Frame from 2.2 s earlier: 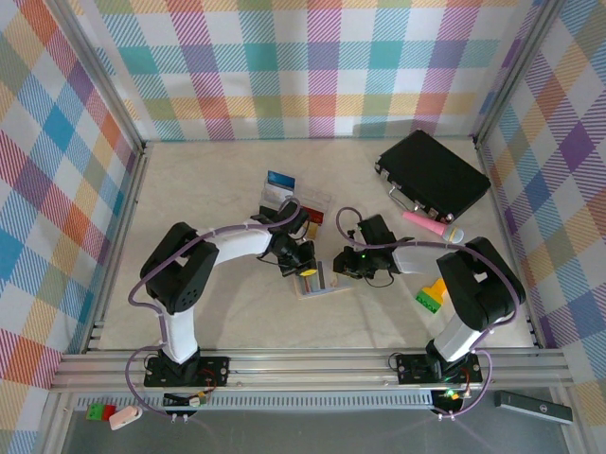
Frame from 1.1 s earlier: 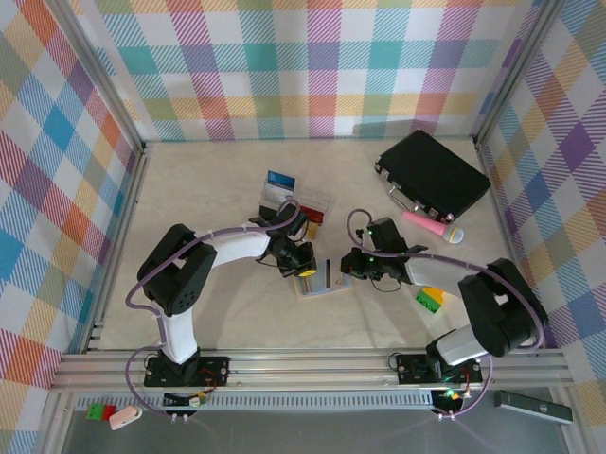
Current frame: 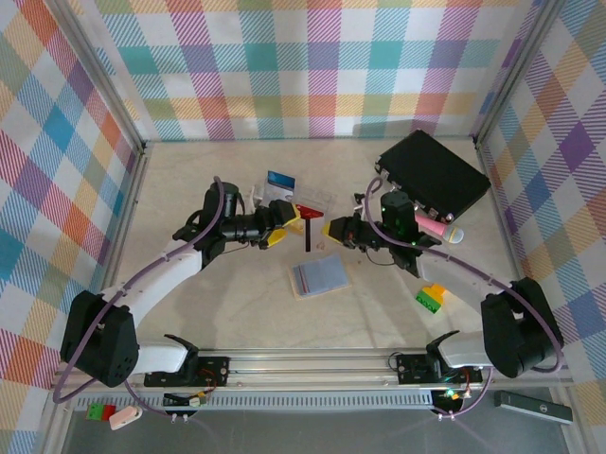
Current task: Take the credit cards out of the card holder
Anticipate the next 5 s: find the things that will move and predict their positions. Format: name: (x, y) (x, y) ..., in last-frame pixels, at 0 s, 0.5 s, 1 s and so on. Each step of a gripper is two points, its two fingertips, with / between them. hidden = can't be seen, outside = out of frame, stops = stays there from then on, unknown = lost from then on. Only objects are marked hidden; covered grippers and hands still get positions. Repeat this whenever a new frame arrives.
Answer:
white card with black stripe: (314, 235) (306, 219) (307, 209) (308, 200) (301, 192) (292, 184) (282, 186) (279, 190) stops
robot's left gripper: (285, 226)/(300, 223) (301, 217)/(304, 216) (305, 202)/(305, 202) (304, 198)/(305, 198) (250, 209)/(268, 200) (223, 232)/(250, 223) (221, 237)/(249, 229) (223, 241)/(251, 232) stops
robot's right gripper: (326, 222)/(326, 222) (317, 206)/(317, 206) (317, 201)/(319, 205) (321, 201)/(321, 201) (321, 194)/(321, 194) (304, 183)/(304, 183) (292, 178)/(292, 178) (293, 183)/(293, 183) (293, 187)/(294, 184) (292, 185)/(295, 181) (312, 229)/(330, 223)

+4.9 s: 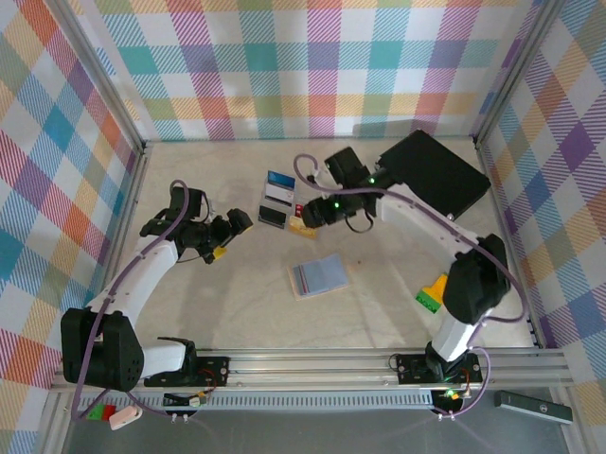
robot's left gripper: (225, 242)/(252, 234) (233, 245)/(260, 238) (242, 249)/(268, 242) (248, 252)/(272, 246) (274, 261)/(289, 259) (298, 272)/(305, 272) (304, 275)/(310, 274) stops
robot's right gripper: (308, 213)/(322, 206) (315, 257)/(336, 255) (310, 265)/(330, 262) (314, 271)/(333, 268) (320, 270)/(334, 269) (323, 269)/(334, 269) (323, 269)/(334, 269) (325, 269)/(333, 270) (326, 269)/(333, 270) stops

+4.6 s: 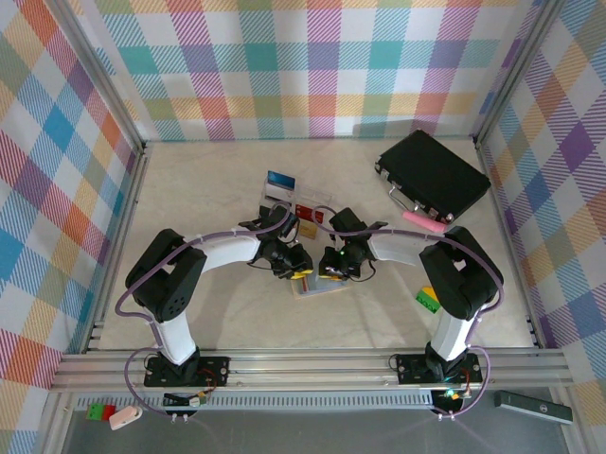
robot's left gripper: (307, 273)/(312, 273) (305, 273)/(308, 273) (302, 274)/(306, 274) (285, 264)/(295, 263) (260, 266)/(273, 263) (263, 267)/(274, 264) (294, 267)/(299, 267) (314, 273)/(317, 272) (312, 274)/(316, 274) (309, 265)/(312, 265) (307, 272)/(310, 272)
robot's right gripper: (324, 269)/(329, 270) (325, 269)/(329, 270) (347, 264)/(354, 265) (335, 258)/(347, 257) (318, 274)/(333, 270) (324, 273)/(333, 271) (328, 272)/(332, 272) (331, 271)/(335, 271) (350, 264)/(358, 265) (338, 256)/(344, 257) (333, 262)/(337, 263)

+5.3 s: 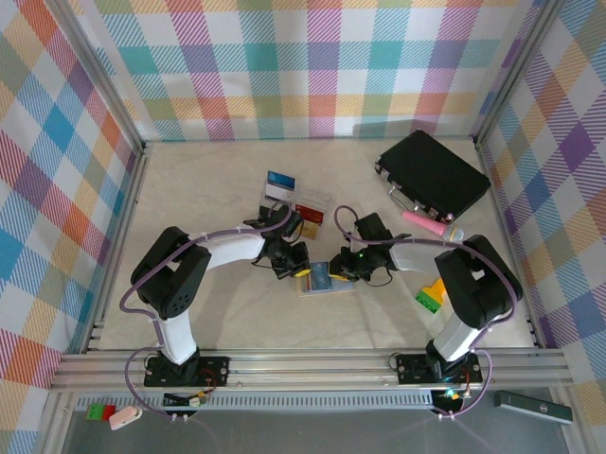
blue credit card: (321, 276) (321, 276) (320, 275) (322, 275) (323, 275) (324, 275) (327, 271) (333, 262) (334, 250) (311, 225) (302, 213)
robot's left gripper: (307, 273)/(308, 273) (308, 273)/(308, 273) (308, 273)/(308, 273) (308, 273)/(308, 273) (307, 272)/(309, 272) (312, 274)/(314, 274) (313, 274)/(315, 274) (313, 273)/(316, 273) (292, 241)/(304, 240) (278, 217)/(291, 215) (295, 207)/(300, 206)
robot's right gripper: (332, 266)/(335, 268) (332, 269)/(334, 270) (329, 269)/(331, 270) (331, 269)/(332, 269) (335, 269)/(336, 269) (335, 268)/(336, 269) (333, 267)/(334, 267) (347, 262)/(347, 262) (346, 243)/(346, 243) (320, 216)/(320, 216) (314, 202)/(314, 202)

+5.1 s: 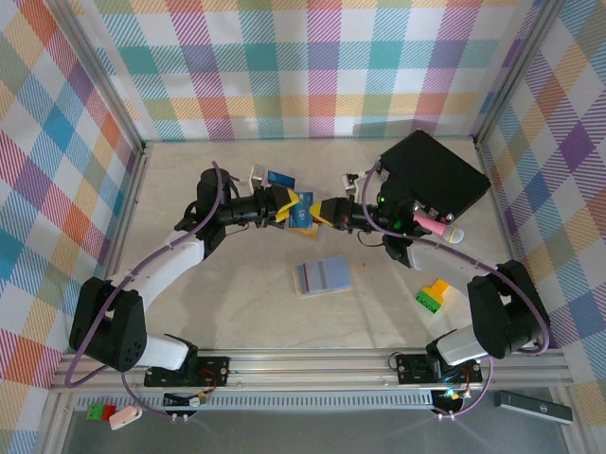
blue credit card: (301, 211) (303, 203) (303, 200) (298, 193) (291, 183) (283, 172) (279, 170) (280, 176) (281, 180) stops
robot's left gripper: (297, 205)/(300, 203) (300, 198)/(300, 198) (298, 194)/(298, 194) (266, 213)/(279, 207) (234, 239)/(259, 230) (231, 243)/(257, 234) stops
robot's right gripper: (313, 201)/(313, 201) (313, 196)/(314, 199) (315, 200)/(315, 201) (320, 204)/(320, 204) (312, 187)/(312, 187) (296, 165)/(296, 164) (292, 164)/(292, 164) (294, 172)/(294, 172) (293, 167)/(294, 166) (293, 169)/(296, 166) (311, 198)/(328, 191)

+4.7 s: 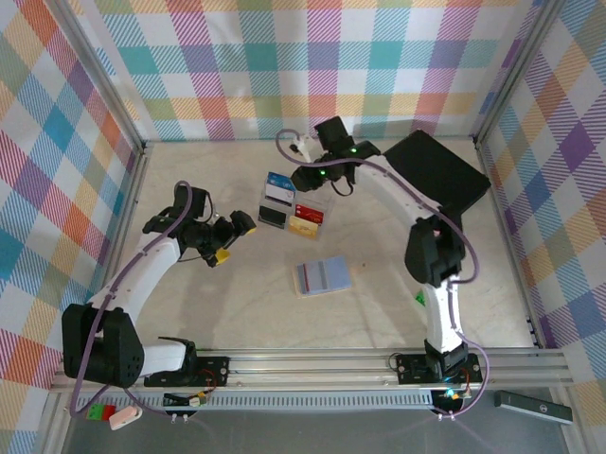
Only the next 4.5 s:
robot's left gripper: (229, 246)/(255, 236) (241, 248)/(268, 243) (258, 249)/(285, 245) (254, 250)/(282, 245) (255, 254)/(281, 249) (271, 264)/(287, 261) (300, 272)/(304, 271) (307, 278)/(308, 277) (307, 278)/(307, 277) (305, 269)/(307, 268)
robot's right gripper: (297, 174)/(305, 168) (322, 229)/(342, 224) (324, 267)/(344, 263) (312, 265)/(331, 261) (312, 269)/(331, 264) (316, 268)/(330, 265) (320, 267)/(330, 265) (321, 266)/(329, 265) (339, 261)/(349, 260) (341, 245)/(351, 245)

